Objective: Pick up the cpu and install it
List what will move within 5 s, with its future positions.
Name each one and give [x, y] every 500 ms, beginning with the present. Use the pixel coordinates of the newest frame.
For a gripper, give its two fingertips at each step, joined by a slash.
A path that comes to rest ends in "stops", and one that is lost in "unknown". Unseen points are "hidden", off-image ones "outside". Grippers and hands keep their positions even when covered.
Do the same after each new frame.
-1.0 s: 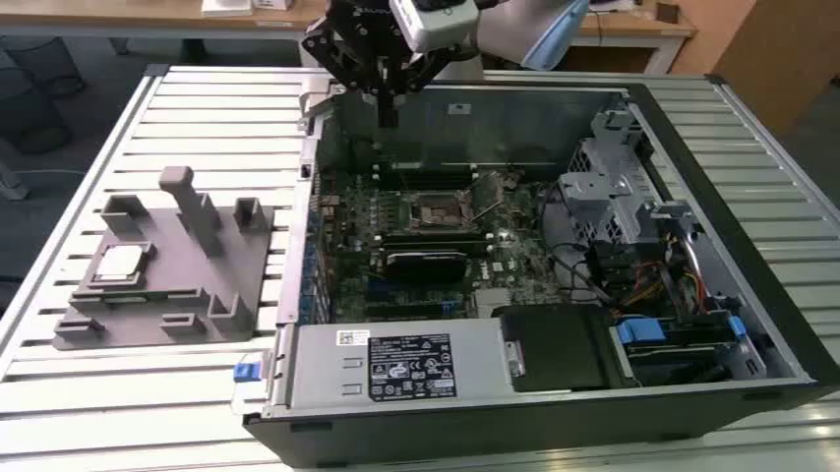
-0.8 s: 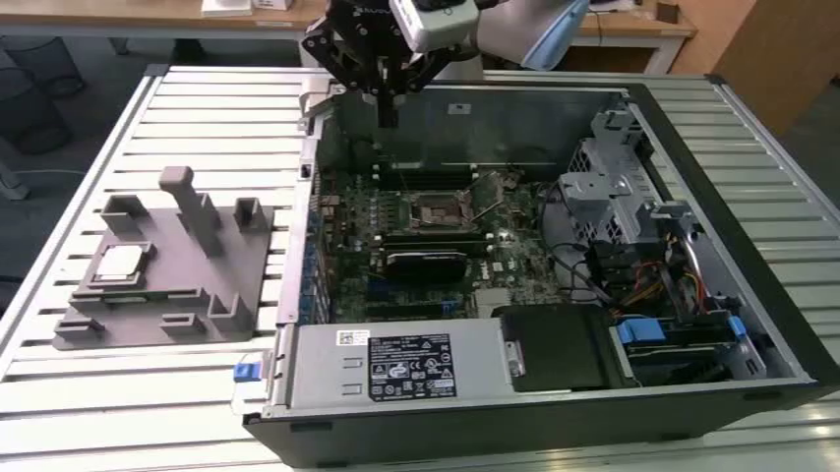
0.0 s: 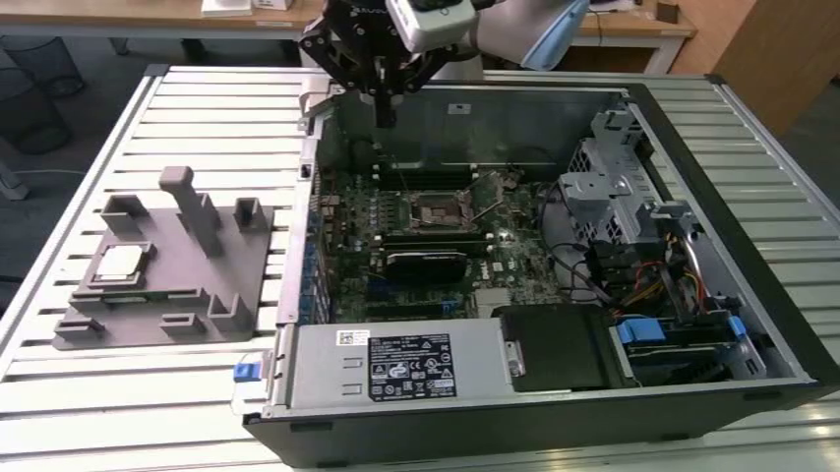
gripper: [383, 147]/[383, 147] [378, 148]/[377, 148] [371, 148]/[371, 148] [364, 148]/[363, 148] [357, 149]/[357, 149] [350, 149]/[350, 149] [343, 149]/[343, 149] [336, 149]/[336, 149] [330, 150]/[329, 150] [323, 150]/[323, 150] [317, 150]/[316, 150]

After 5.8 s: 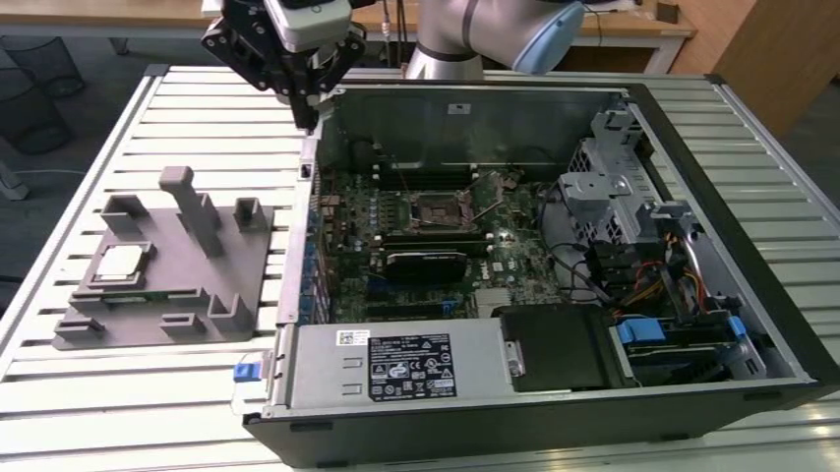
gripper: [307, 151]/[306, 151] [300, 151]/[300, 151] [294, 151]/[293, 151] [287, 152]/[286, 152] [278, 152]/[278, 152] [270, 152]/[269, 152] [261, 153]/[261, 153] [252, 153]/[252, 153] [244, 154]/[243, 154] [237, 154]/[236, 154] [231, 154]/[231, 154]

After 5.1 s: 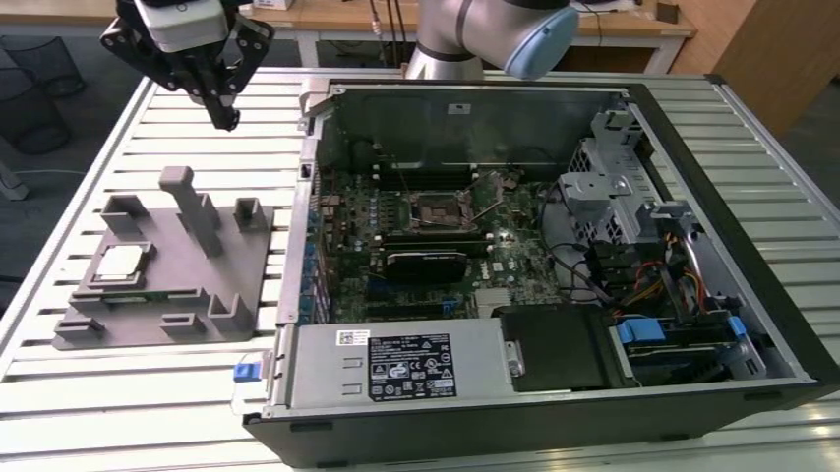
gripper: [230, 154]/[230, 154] [224, 155]/[224, 155] [218, 155]/[217, 155] [211, 155]/[210, 155] [204, 156]/[204, 156] [197, 156]/[197, 156] [191, 156]/[190, 156] [184, 157]/[184, 157] [179, 157]/[178, 157] [173, 157]/[172, 157] [166, 157]/[166, 157]

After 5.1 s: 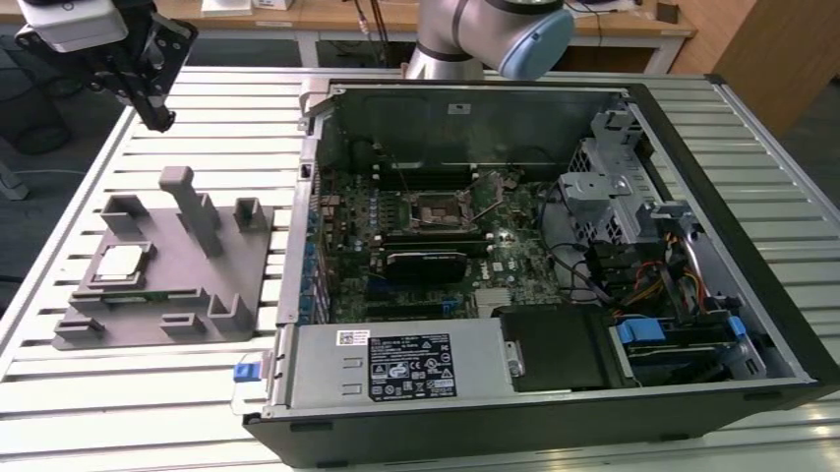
gripper: [165, 157]/[164, 157] [155, 158]/[155, 158] [144, 159]/[143, 159] [131, 159]/[130, 159] [118, 160]/[117, 160] [107, 160]/[106, 160] [98, 161]/[97, 161] [89, 161]/[88, 161] [81, 162]/[80, 162] [73, 162]/[73, 162] [66, 162]/[65, 162]

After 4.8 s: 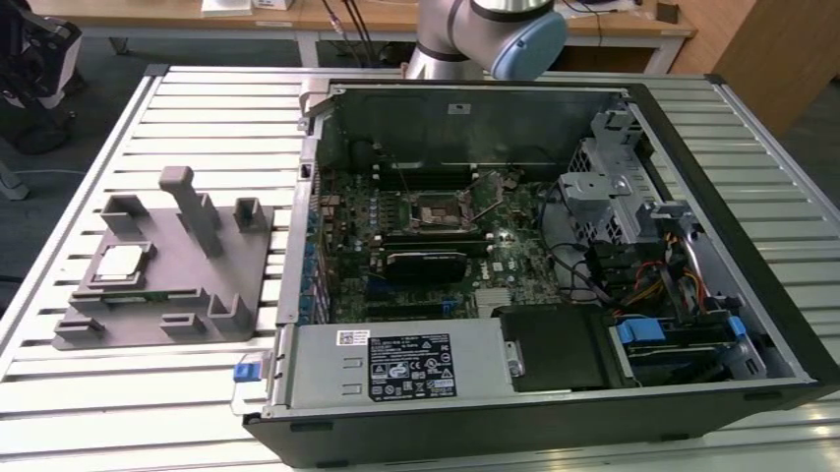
gripper: [69, 162]/[68, 162] [61, 163]/[60, 163] [54, 163]/[53, 163] [47, 163]/[46, 163] [39, 164]/[38, 164] [32, 164]/[31, 164] [24, 165]/[23, 165] [16, 165]/[16, 165] [9, 165]/[8, 165] [1, 166]/[1, 166] outside

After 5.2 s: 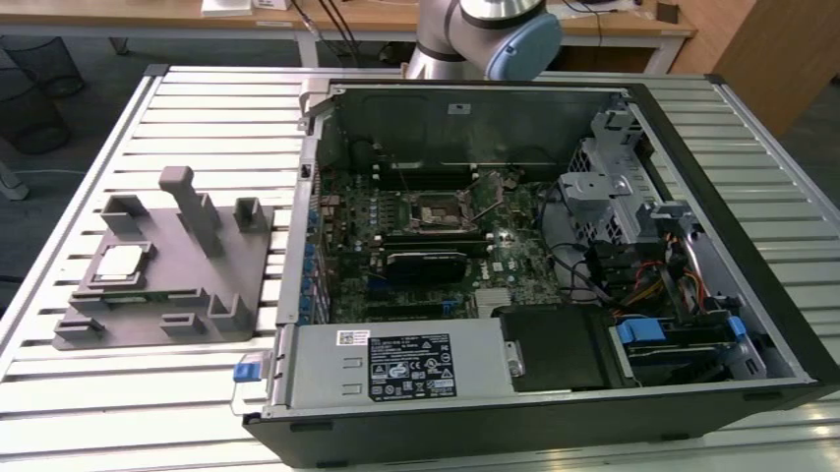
gripper: outside outside outside outside outside outside outside [3, 174]/[2, 174] [22, 180]/[5, 180] [40, 185]/outside [53, 190]/outside

